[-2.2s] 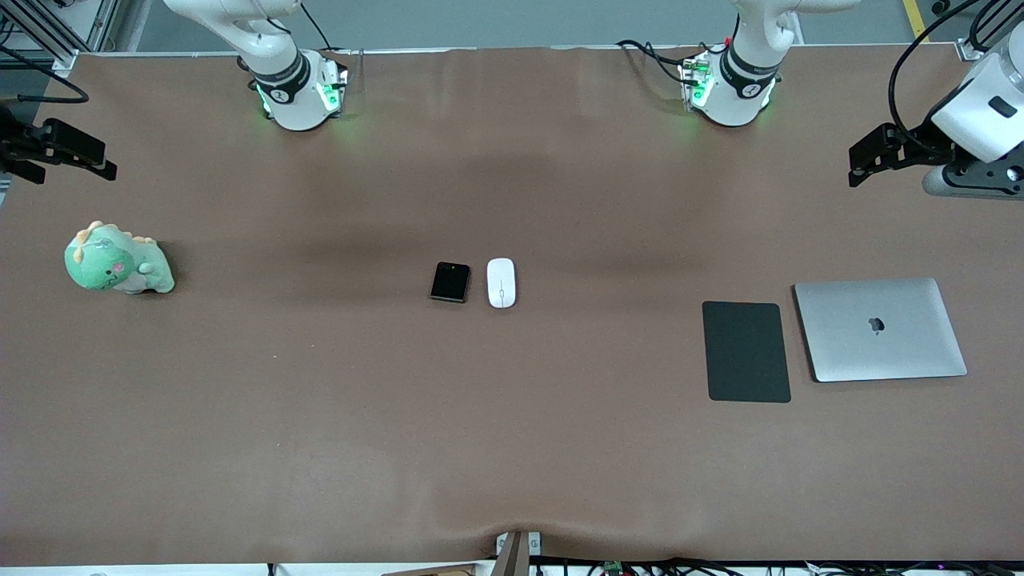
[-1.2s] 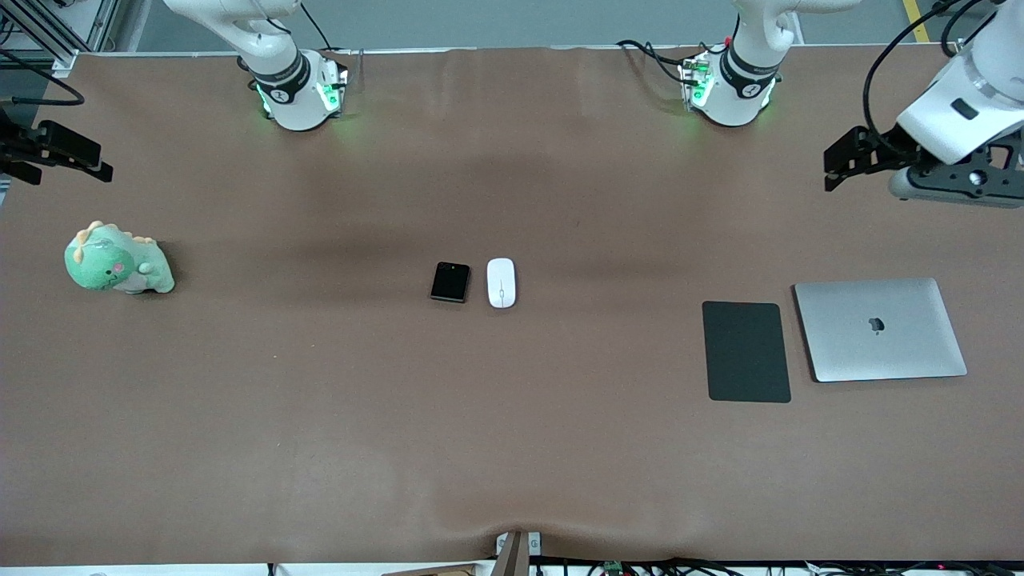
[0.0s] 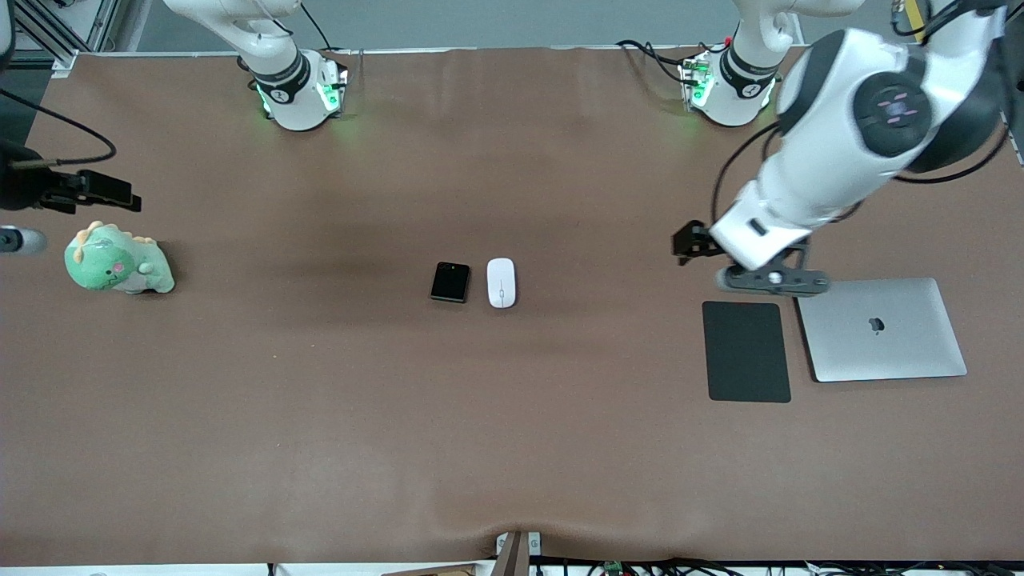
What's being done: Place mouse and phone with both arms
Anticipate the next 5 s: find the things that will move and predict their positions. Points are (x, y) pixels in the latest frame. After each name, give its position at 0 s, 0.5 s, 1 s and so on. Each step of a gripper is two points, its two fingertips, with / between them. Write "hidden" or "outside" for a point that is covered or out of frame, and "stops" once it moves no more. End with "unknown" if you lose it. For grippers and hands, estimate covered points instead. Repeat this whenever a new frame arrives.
white computer mouse: (501, 282) (501, 282) (501, 282) (501, 282) (501, 282) (501, 282) (501, 285) (504, 291) (544, 322) hidden (706, 338)
robot's left gripper: (685, 260)/(742, 265) (584, 267)/(637, 267) (522, 274)/(570, 274) (484, 267)/(527, 268) (489, 271)/(530, 272) (482, 278)/(523, 279) (484, 280)/(520, 280) (487, 287)/(514, 287) (531, 319)/(561, 314) (617, 334)/(647, 330) (699, 346)/(729, 345)
robot's right gripper: (78, 207)/(138, 205) (102, 208)/(159, 204) (131, 209)/(187, 202) (135, 210)/(191, 203) (145, 218)/(199, 211) (193, 236)/(247, 230) (240, 244)/(293, 237) (274, 256)/(321, 253) (342, 259)/(388, 259) (405, 270)/(447, 273) (428, 272)/(468, 278)

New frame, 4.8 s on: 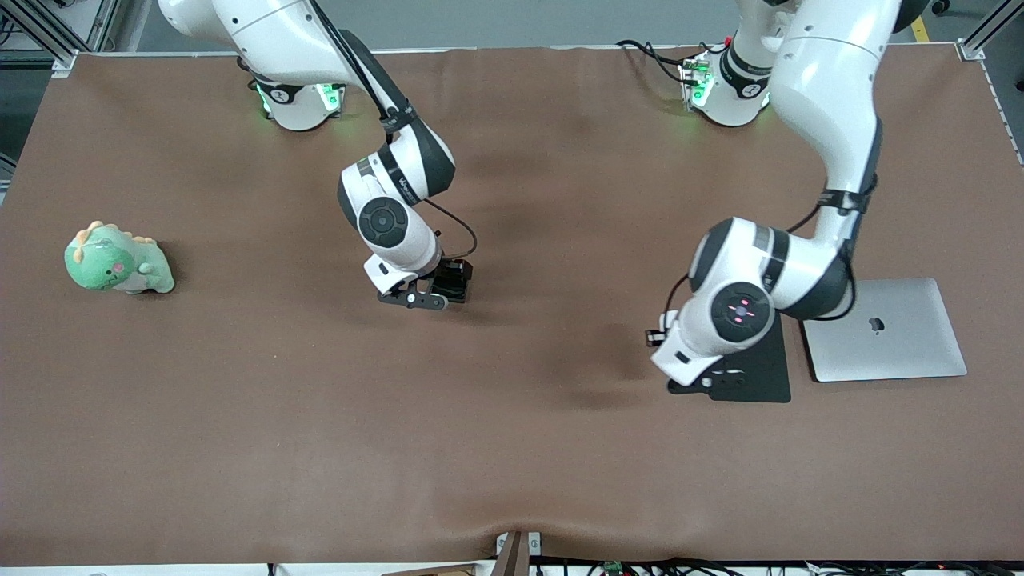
white computer mouse: (674, 333) (740, 344) (751, 365) stops
small black phone: (450, 282) (450, 282) (450, 282) (447, 282) (427, 280) (382, 277) (325, 276) (262, 280) (257, 278) stops
robot's left gripper: (663, 342)/(693, 339) (728, 351)/(758, 349) (736, 372)/(764, 371) (733, 367)/(761, 367) (734, 373)/(779, 374) (777, 345)/(831, 347) (826, 276)/(889, 283) (849, 228)/(918, 235) (844, 204)/(912, 211) (836, 202)/(903, 205) (886, 201)/(952, 200)
robot's right gripper: (421, 270)/(461, 275) (434, 273)/(473, 280) (434, 274)/(473, 281) (440, 276)/(472, 281) (415, 268)/(447, 276) (370, 266)/(403, 272) (311, 272)/(343, 274) (246, 276)/(277, 273) (245, 274)/(275, 272) (232, 270)/(268, 269) (222, 273)/(259, 269)

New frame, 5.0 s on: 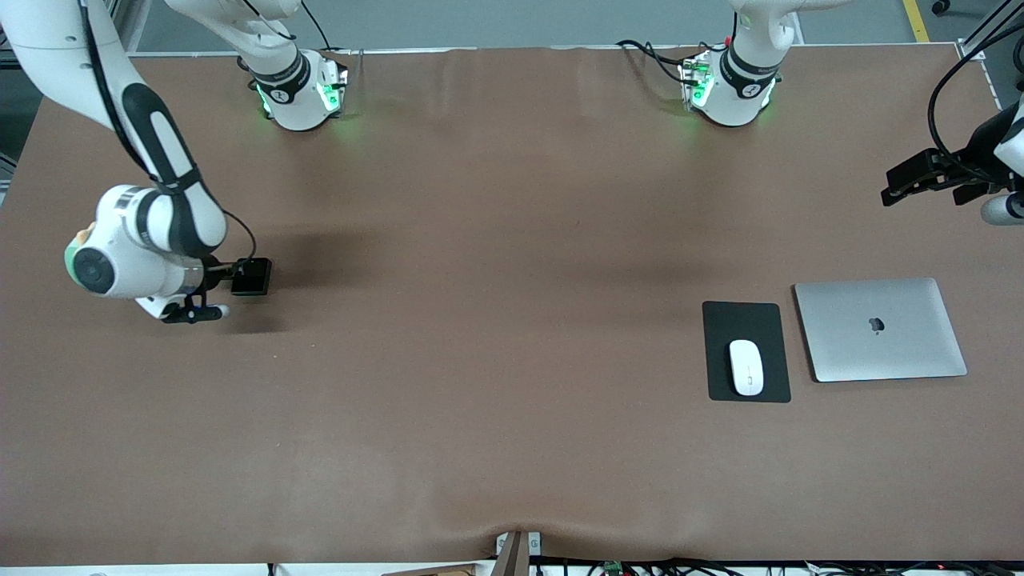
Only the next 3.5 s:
robot's left gripper: (886, 201)/(952, 199) (875, 204)/(941, 205) (873, 203)/(939, 205) (862, 204)/(927, 203) (862, 203)/(927, 203) (860, 203)/(925, 203) stops
robot's right gripper: (223, 273)/(260, 270) (167, 280)/(210, 274) (103, 277)/(157, 267) (36, 265)/(102, 255) outside/(73, 183) (28, 174)/(101, 159) (24, 162)/(95, 152) (34, 163)/(103, 156)

